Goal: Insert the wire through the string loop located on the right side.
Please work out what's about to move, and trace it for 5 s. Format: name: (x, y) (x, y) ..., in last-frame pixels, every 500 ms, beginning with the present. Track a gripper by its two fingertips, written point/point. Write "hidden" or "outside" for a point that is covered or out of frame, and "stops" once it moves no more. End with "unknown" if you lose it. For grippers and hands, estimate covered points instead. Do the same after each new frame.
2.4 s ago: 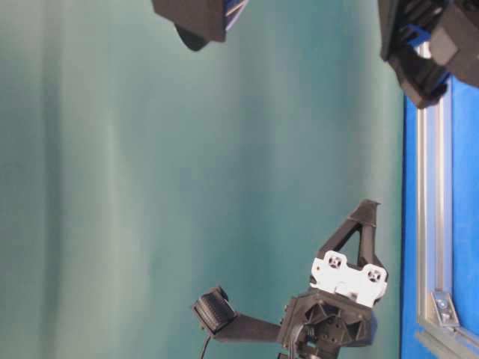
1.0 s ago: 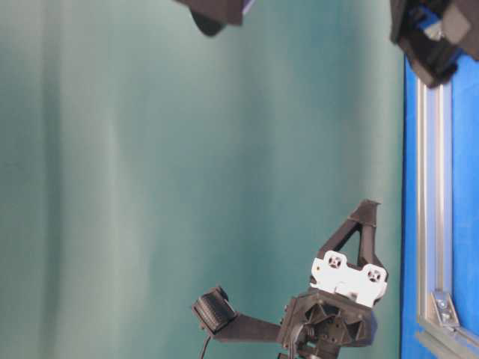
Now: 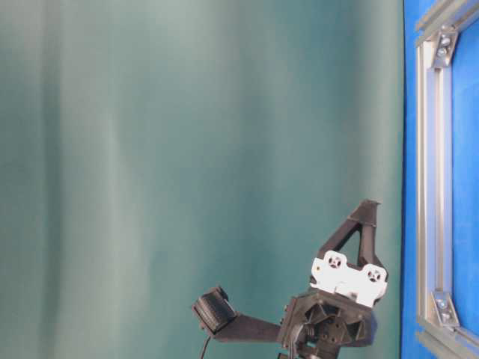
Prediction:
left gripper: (370, 201)/(373, 202) (370, 201)/(373, 202) (370, 201)/(373, 202) (370, 201)/(373, 202) (370, 201)/(373, 202) (370, 201)/(373, 202) (370, 201)/(373, 202) (370, 201)/(373, 202) (370, 201)/(373, 201) (399, 196)/(402, 197) (462, 191)/(465, 193)

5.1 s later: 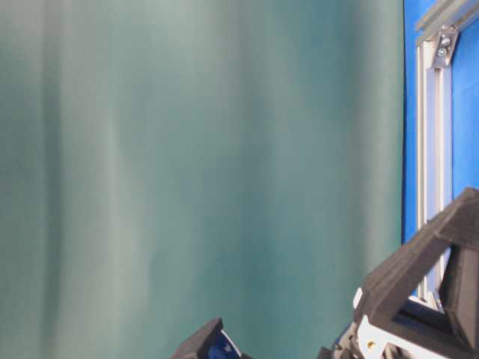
left gripper: (472, 191)/(476, 192) (466, 145)/(470, 146) (441, 5)/(445, 6) outside outside outside outside outside outside outside outside

